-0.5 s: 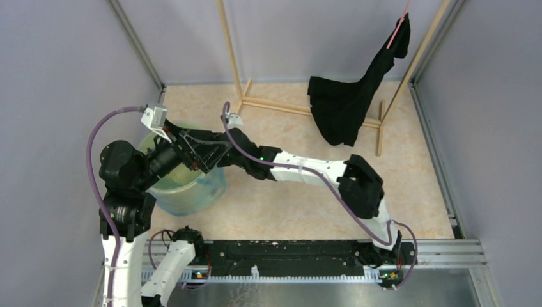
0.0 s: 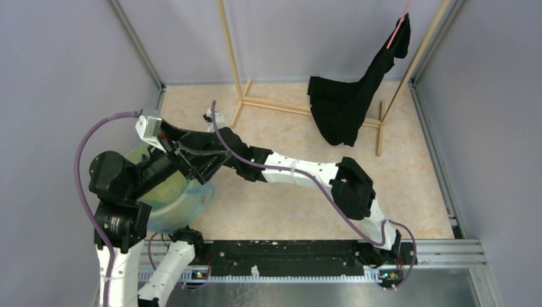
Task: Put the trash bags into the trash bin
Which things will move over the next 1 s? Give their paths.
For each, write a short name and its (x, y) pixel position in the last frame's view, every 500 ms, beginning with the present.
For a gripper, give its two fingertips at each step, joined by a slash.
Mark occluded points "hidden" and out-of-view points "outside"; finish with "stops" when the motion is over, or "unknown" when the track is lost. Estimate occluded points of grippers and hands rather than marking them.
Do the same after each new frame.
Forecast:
robot's left gripper: (215, 132)/(231, 149) (211, 129)/(229, 145) (200, 118)/(222, 130)
robot's right gripper: (175, 158)/(195, 155) (244, 144)/(265, 138) (389, 114)/(416, 109)

